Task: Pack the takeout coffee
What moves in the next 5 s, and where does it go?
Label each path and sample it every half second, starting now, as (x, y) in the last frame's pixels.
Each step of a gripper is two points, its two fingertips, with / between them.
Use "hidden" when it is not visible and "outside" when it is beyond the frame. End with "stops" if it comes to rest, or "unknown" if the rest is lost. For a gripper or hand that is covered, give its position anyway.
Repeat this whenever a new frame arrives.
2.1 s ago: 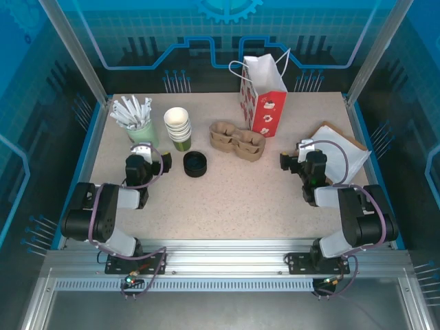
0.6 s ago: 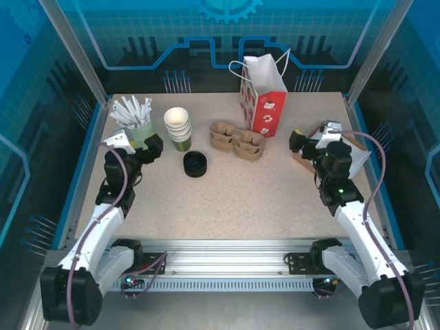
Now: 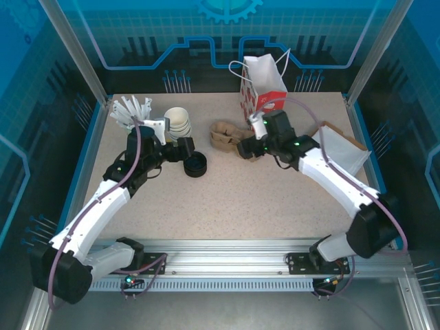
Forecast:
green paper cup: (177, 122) (177, 122) (177, 122) (177, 122) (177, 122) (177, 122) (177, 122) (177, 122) (177, 122) (177, 120) (196, 144)
robot's left gripper: (171, 142)/(191, 141) (170, 144)/(190, 143) (170, 144)/(191, 143) (170, 144)/(191, 144) (168, 146)/(189, 146) (167, 152)/(185, 149) (157, 126)/(170, 122) (162, 120)/(170, 118) (163, 120)/(167, 119) (164, 116)/(166, 115) (160, 103)/(161, 103)
robot's right gripper: (241, 145)/(260, 136) (237, 148)/(245, 138) (242, 148)/(245, 143) (244, 147)/(246, 143) (239, 149)/(245, 139) (229, 144)/(240, 132) (215, 148)/(226, 136) (214, 150)/(225, 138) (214, 150)/(225, 139) (215, 152)/(225, 140) (219, 152)/(231, 140)

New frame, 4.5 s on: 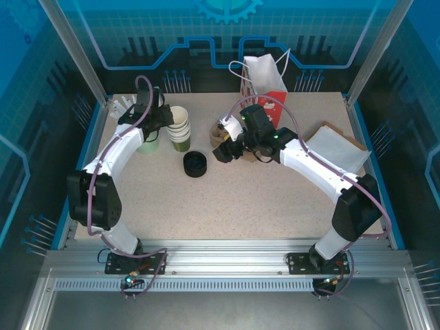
green paper cup: (177, 120) (196, 144) (215, 167) (231, 186) stops
black plastic lid: (195, 162) (195, 162) (195, 162) (195, 162) (195, 162) (195, 162) (195, 161) (195, 161) (195, 152) (209, 130) (214, 126)
robot's left gripper: (164, 116)/(166, 115) (160, 102)/(161, 102) (213, 150)/(214, 150) (221, 175)/(224, 176) (203, 158)/(215, 161) (174, 158)/(186, 157) (180, 161)/(187, 160) (183, 160)/(186, 160) (183, 152)/(186, 152) (203, 133)/(204, 132) (214, 130)/(214, 129)
robot's right gripper: (215, 152)/(225, 140) (219, 152)/(231, 140) (257, 139)/(273, 133) (255, 148)/(272, 142) (247, 152)/(263, 145) (239, 155)/(253, 146) (237, 157)/(252, 148) (237, 157)/(252, 148) (238, 156)/(253, 147) (227, 137)/(239, 126) (223, 128)/(229, 112)

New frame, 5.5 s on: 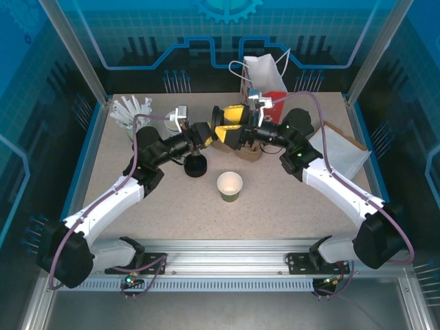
black plastic lid: (217, 123) (217, 123) (217, 123) (221, 130) (232, 152) (230, 179) stops
robot's left gripper: (219, 128)/(219, 127) (220, 128)/(220, 127) (220, 128)/(220, 128) (219, 136)/(219, 131) (180, 151)/(192, 145) (169, 158)/(185, 155) (169, 159)/(185, 156) (170, 159)/(186, 156) stops
robot's right gripper: (217, 128)/(222, 113) (217, 128)/(222, 115) (217, 128)/(221, 117) (225, 125)/(230, 116) (229, 156)/(241, 148) (226, 182)/(237, 172) (226, 186)/(237, 176) stops

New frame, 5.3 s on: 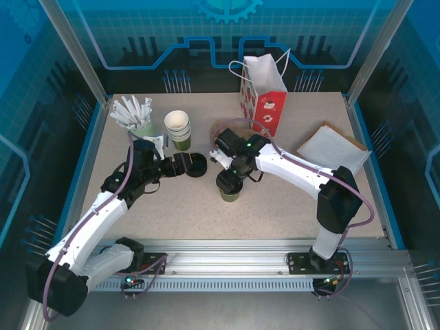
robot's left gripper: (172, 161)/(189, 158) (172, 161)/(189, 158) (174, 163)/(190, 160) (176, 165)/(192, 162) (178, 166)/(195, 164) (180, 167)/(196, 165) (192, 169)/(208, 168) (214, 184)/(229, 185) stops
robot's right gripper: (225, 186)/(235, 176) (226, 187)/(236, 176) (226, 186)/(236, 176) (227, 188)/(239, 175) (227, 188)/(240, 176) (227, 192)/(241, 178) (232, 184)/(248, 171) (243, 183)/(256, 178) (243, 183)/(253, 180) (241, 184)/(249, 182) (241, 180)/(252, 177)

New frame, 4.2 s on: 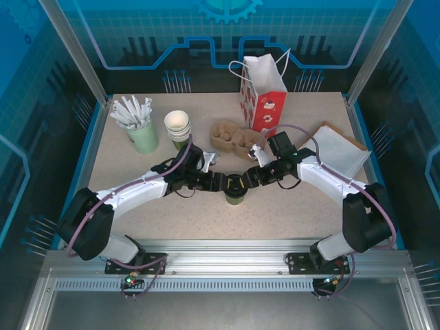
green paper cup: (234, 189) (234, 189) (234, 189) (234, 189) (234, 189) (234, 189) (230, 190) (219, 192) (213, 194) (208, 194) (203, 193)
black plastic lid: (235, 186) (235, 186) (235, 186) (234, 186) (234, 186) (234, 186) (231, 187) (220, 189) (213, 191) (208, 191) (203, 191)
robot's left gripper: (218, 184)/(228, 185) (219, 184)/(229, 184) (215, 176)/(228, 176) (194, 162)/(208, 159) (190, 162)/(205, 160) (187, 161)/(202, 158) (182, 159)/(197, 155) (176, 160)/(191, 155) (171, 159)/(186, 153) (158, 159)/(172, 152) (154, 161)/(168, 152)
robot's right gripper: (242, 183)/(251, 181) (241, 183)/(250, 181) (242, 179)/(256, 173) (239, 197)/(256, 180) (236, 201)/(251, 183) (231, 199)/(245, 180) (228, 199)/(241, 181) (217, 203)/(227, 184) (213, 204)/(223, 186) (200, 205)/(208, 186) (195, 205)/(205, 183)

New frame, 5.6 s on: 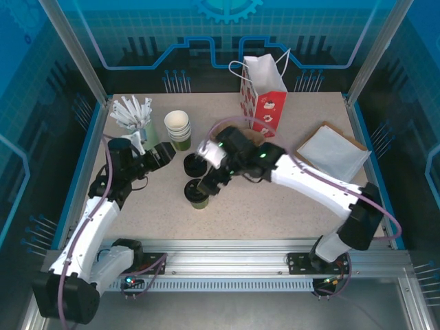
brown pulp cup carrier: (238, 138) (238, 138) (238, 138) (238, 138) (238, 138) (238, 138) (238, 138) (238, 135) (241, 139) (239, 166) (237, 185)
robot's left gripper: (160, 154)/(174, 147) (188, 146)/(202, 143) (191, 146)/(206, 144) (192, 145)/(207, 143) (192, 146)/(207, 144) (192, 146)/(207, 144) (192, 146)/(207, 144) (192, 146)/(207, 144) (190, 149)/(206, 148) (178, 150)/(196, 146) (177, 149)/(195, 145)
robot's right gripper: (201, 184)/(214, 162) (228, 141)/(241, 134) (232, 133)/(241, 125) (232, 136)/(239, 128) (233, 139)/(239, 132) (233, 140)/(239, 133) (234, 139)/(238, 134) (235, 137)/(238, 133) (239, 135)/(243, 130) (240, 184)/(245, 180) (229, 188)/(236, 185)

